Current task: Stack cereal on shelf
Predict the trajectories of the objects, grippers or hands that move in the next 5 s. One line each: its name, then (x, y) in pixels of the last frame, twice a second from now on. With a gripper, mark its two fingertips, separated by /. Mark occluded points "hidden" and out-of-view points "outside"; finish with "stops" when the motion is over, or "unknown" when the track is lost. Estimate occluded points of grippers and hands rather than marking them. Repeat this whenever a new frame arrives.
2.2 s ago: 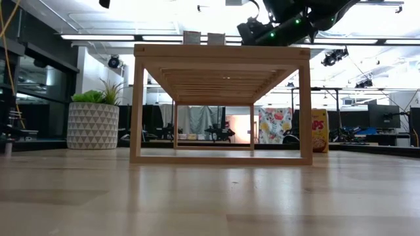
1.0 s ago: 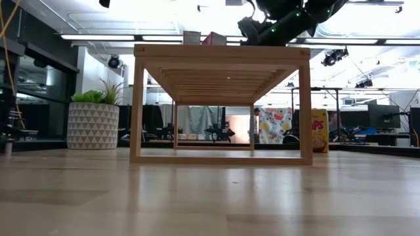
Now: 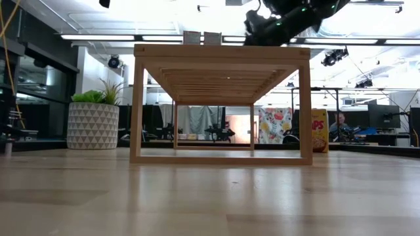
yellow Pops cereal box: (314, 131) (314, 131) (314, 131) (314, 131) (315, 130) (309, 90) (295, 35) hidden (200, 19) (200, 29) (200, 33)
robot's right gripper: (229, 64)/(229, 64) (296, 74)/(297, 74) (301, 105)/(310, 105) (307, 120)/(314, 118) (311, 122)/(316, 121) (316, 99)/(318, 99) outside outside (209, 9)/(209, 15) (199, 8)/(201, 18) outside

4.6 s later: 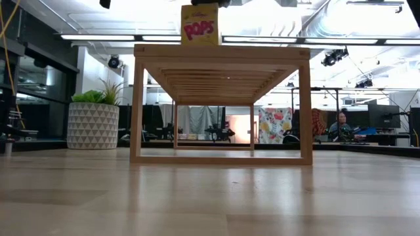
robot's left gripper: outside outside outside (168, 35)/(168, 35) (182, 52)/(182, 52) (187, 46)/(187, 46) (184, 45)/(184, 45) (183, 38)/(183, 38) (170, 46)/(170, 46) (177, 60)/(177, 60) (179, 53)/(179, 53)
robot's right gripper: (195, 4)/(197, 15) outside (269, 9)/(269, 11) (230, 33)/(230, 33) (223, 45)/(223, 45) (221, 44)/(221, 44) (222, 47)/(222, 47) (221, 48)/(221, 48) (220, 53)/(220, 53) (212, 63)/(212, 63) (204, 64)/(204, 64)

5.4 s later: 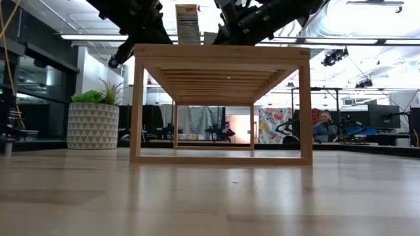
robot's left gripper: (177, 54)/(177, 54) (177, 57)/(177, 57) (178, 56)/(178, 56) (178, 56)/(178, 56) (168, 48)/(168, 48) (158, 17)/(158, 17) outside (126, 7)/outside (10, 16)/(47, 3) outside outside
robot's right gripper: (202, 61)/(202, 61) (202, 62)/(202, 62) (202, 62)/(202, 62) (203, 64)/(203, 64) (205, 65)/(205, 65) (235, 53)/(235, 53) (257, 27)/(257, 27) (258, 28)/(258, 28) (259, 30)/(259, 30) stops

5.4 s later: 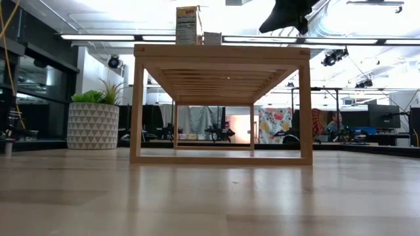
yellow Pops cereal box: hidden hidden hidden hidden hidden (45, 10) (148, 5) (232, 3) (233, 18) (228, 24) (226, 27)
robot's left gripper: outside outside outside outside outside outside outside outside (218, 7)/outside (209, 14)/(218, 6) (212, 13)/(223, 3)
robot's right gripper: (261, 32)/(261, 32) (261, 32)/(261, 32) (261, 32)/(261, 32) (261, 33)/(261, 33) (261, 33)/(261, 33) (261, 33)/(261, 33) (259, 30)/(259, 30) (254, 18)/(254, 18) outside stops

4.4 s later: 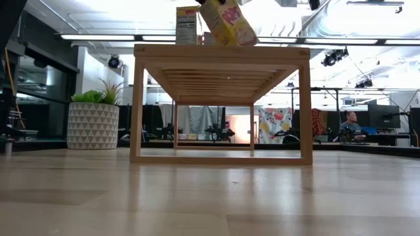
yellow Pops cereal box: (228, 23) (227, 26) (225, 29) (223, 32) (223, 32) (223, 32) (223, 32) (222, 32) stops
robot's left gripper: (213, 12)/(221, 4) (210, 14)/(221, 5) (215, 7)/outside outside (164, 7)/(164, 7) (168, 42)/(168, 42) (173, 44)/(173, 44) (180, 56)/(180, 56) (179, 53)/(179, 53) (178, 51)/(178, 51) (166, 51)/(166, 51)
robot's right gripper: outside outside outside outside (271, 3)/(271, 3) (263, 17)/(263, 17) (243, 50)/(243, 50) (241, 53)/(241, 53) (234, 44)/(234, 44) (227, 43)/(227, 43) (235, 50)/(235, 50)

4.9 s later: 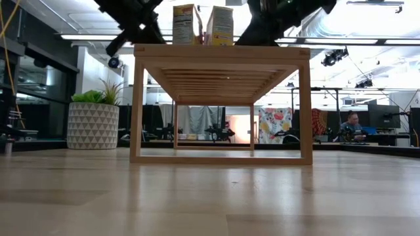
robot's left gripper: (171, 51)/(171, 51) (170, 50)/(170, 50) (181, 53)/(181, 52) (169, 50)/(169, 50) (170, 53)/(170, 53) (175, 59)/(175, 59) (186, 60)/(186, 60) (186, 61)/(186, 61) (187, 58)/(187, 58) (185, 57)/(185, 57) (172, 61)/(172, 61)
robot's right gripper: (233, 49)/(233, 49) (234, 42)/(234, 42) (233, 41)/(233, 41) (233, 41)/(233, 41) (231, 38)/(231, 38) (241, 50)/(241, 50) (235, 50)/(235, 50) (232, 53)/(232, 53) (232, 53)/(232, 53) (231, 51)/(231, 51) (234, 53)/(234, 53)

